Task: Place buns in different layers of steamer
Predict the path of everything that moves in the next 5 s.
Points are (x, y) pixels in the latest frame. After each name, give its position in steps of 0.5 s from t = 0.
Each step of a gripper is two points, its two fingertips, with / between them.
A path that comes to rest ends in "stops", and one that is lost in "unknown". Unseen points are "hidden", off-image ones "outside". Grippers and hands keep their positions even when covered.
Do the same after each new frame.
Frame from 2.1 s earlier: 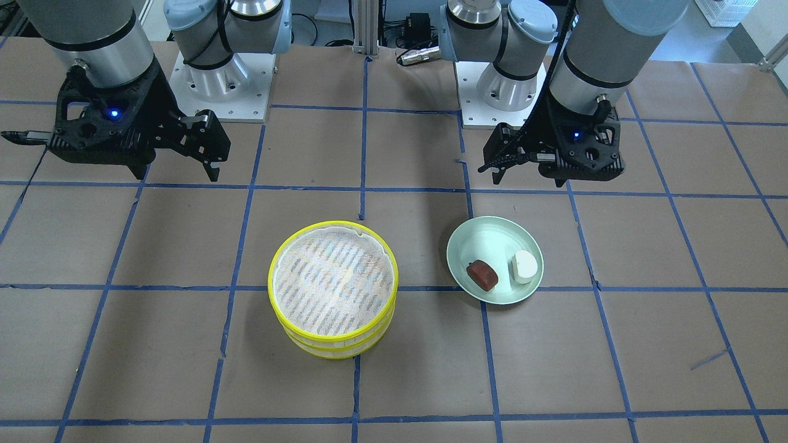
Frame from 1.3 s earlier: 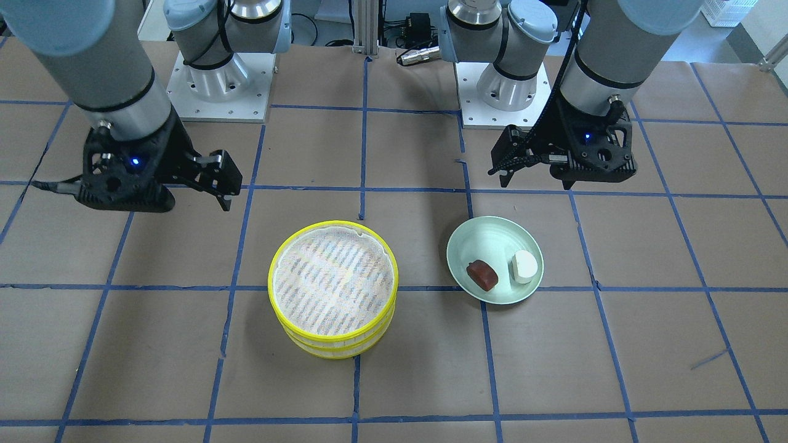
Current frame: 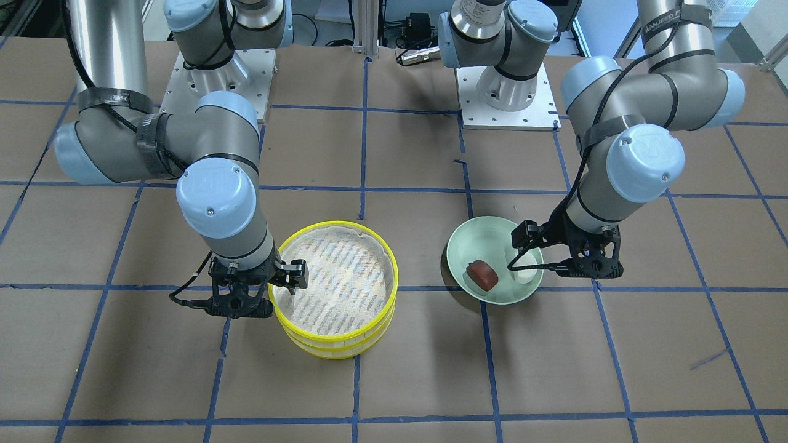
yellow steamer layer with cloth liner: (332, 285) (330, 284) (305, 263) (244, 228) (173, 197) (152, 185) stops
robot's left gripper: (568, 251)/(521, 250) (558, 274)/(514, 273) (547, 275)/(507, 274) (534, 279)/(525, 279) (534, 279)/(523, 279) (545, 282)/(521, 282) (531, 277)/(524, 277) (540, 277)/(517, 278) (543, 269)/(502, 270) (534, 267)/(505, 268) (524, 270)/(521, 270)
robot's right gripper: (292, 288)/(246, 286) (273, 284)/(260, 284) (255, 263)/(251, 263) (172, 227)/(167, 227) (92, 187)/(86, 187) (76, 176)/(70, 176) stops

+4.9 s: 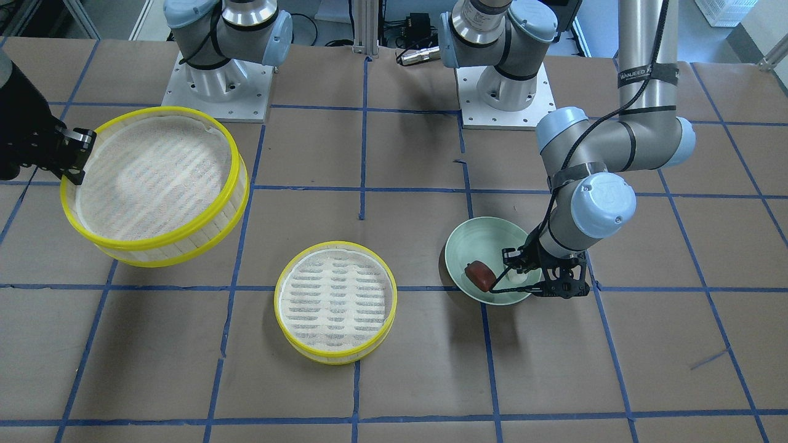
yellow steamer layer with cloth liner: (154, 186) (154, 186) (154, 186) (154, 186) (154, 186) (156, 187) (175, 197) (238, 231) (300, 265) (337, 286) (340, 289)
white bun: (524, 266) (499, 277) (452, 286) (387, 294) (338, 304) (328, 316) (320, 325) hidden hidden hidden hidden
robot's left gripper: (524, 269)/(517, 269) (521, 272)/(519, 272) (438, 276)/(436, 276) (359, 291)/(357, 291) (370, 293)/(335, 292) (381, 292)/(331, 287) (398, 298)/(349, 292) (493, 302)/(444, 298) (535, 291)/(488, 287) (531, 281)/(488, 280) (515, 275)/(475, 281)
robot's right gripper: (79, 179)/(73, 178) (79, 179)/(73, 178) (79, 179)/(73, 178) (80, 179)/(74, 178) (80, 178)/(74, 178) (81, 178)/(75, 178) (83, 178)/(77, 178) (127, 207)/(121, 207) (241, 254)/(236, 253) (276, 276)/(272, 275) (277, 278)/(273, 278)

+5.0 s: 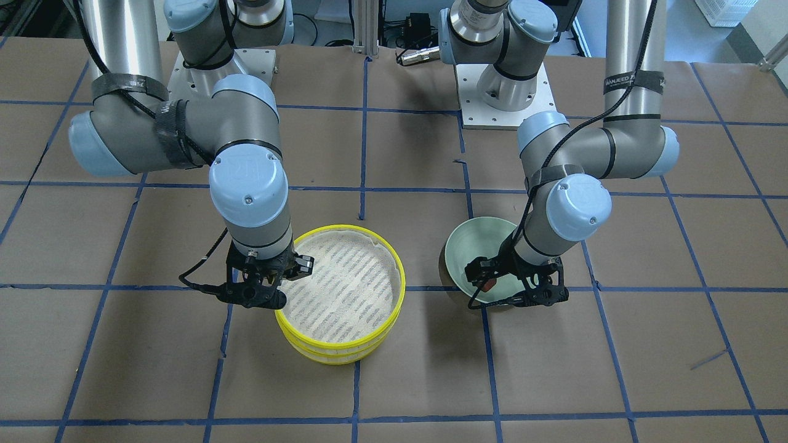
brown bun: (481, 274) (484, 278) (482, 276) (481, 273) (479, 270) (473, 265) (468, 260) (450, 255) (427, 250) (392, 262) (380, 273)
robot's left gripper: (515, 275)/(475, 281) (498, 276)/(469, 281) (488, 282)/(483, 283) (490, 274)/(485, 275) (478, 271)/(474, 272) (475, 260)/(471, 261) (469, 257)/(464, 257) (466, 257)/(461, 257) (432, 255)/(427, 256) (397, 260)/(393, 262) (375, 267)/(365, 271)
robot's right gripper: (277, 278)/(273, 278) (276, 278)/(272, 278) (273, 277)/(268, 276) (272, 276)/(267, 275) (272, 277)/(268, 276) (279, 277)/(262, 275) (282, 283)/(237, 277) (220, 228)/(161, 218) (209, 143)/(146, 136) stops

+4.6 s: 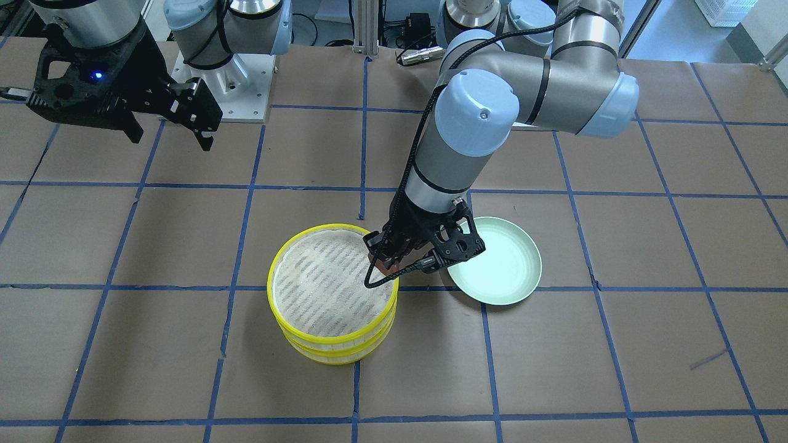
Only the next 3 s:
brown bun: (387, 263) (378, 274) (370, 285) (363, 294) stops
robot's left gripper: (392, 262)/(388, 264) (375, 266)/(360, 272) (390, 258)/(344, 272) (454, 253)/(402, 254) (553, 220)/(500, 218) (580, 201)/(525, 200) (579, 199)/(526, 202)

